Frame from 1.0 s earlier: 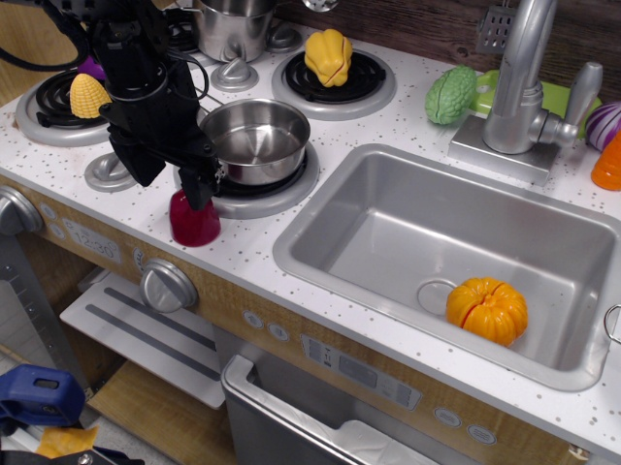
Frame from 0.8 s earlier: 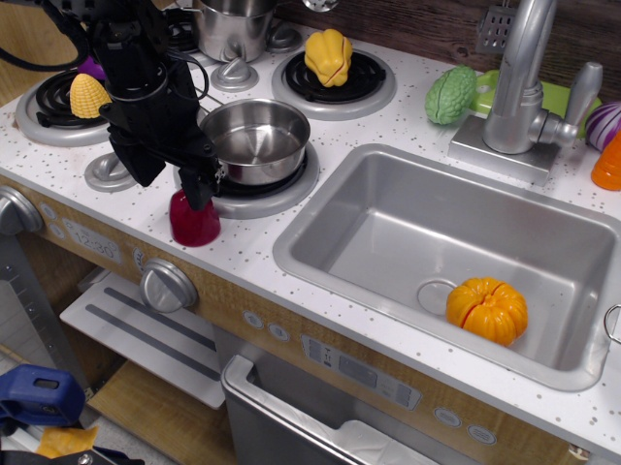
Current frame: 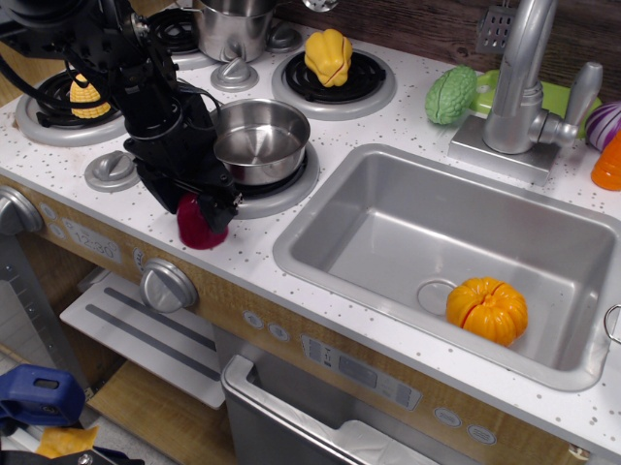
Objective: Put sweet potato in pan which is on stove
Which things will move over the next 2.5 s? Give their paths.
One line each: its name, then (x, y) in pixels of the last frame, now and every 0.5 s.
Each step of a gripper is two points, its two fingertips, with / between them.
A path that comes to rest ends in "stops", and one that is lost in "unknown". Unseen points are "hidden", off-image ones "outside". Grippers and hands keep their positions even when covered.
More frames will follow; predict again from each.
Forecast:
dark red toy sweet potato: (202, 220) (195, 202) (182, 172) (195, 121) (225, 119) (231, 120)
black robot gripper: (174, 211)/(218, 230) (168, 194)/(212, 213) (158, 164)/(202, 184) (171, 109)/(214, 134) (204, 109)/(241, 131) (209, 111)/(245, 132)

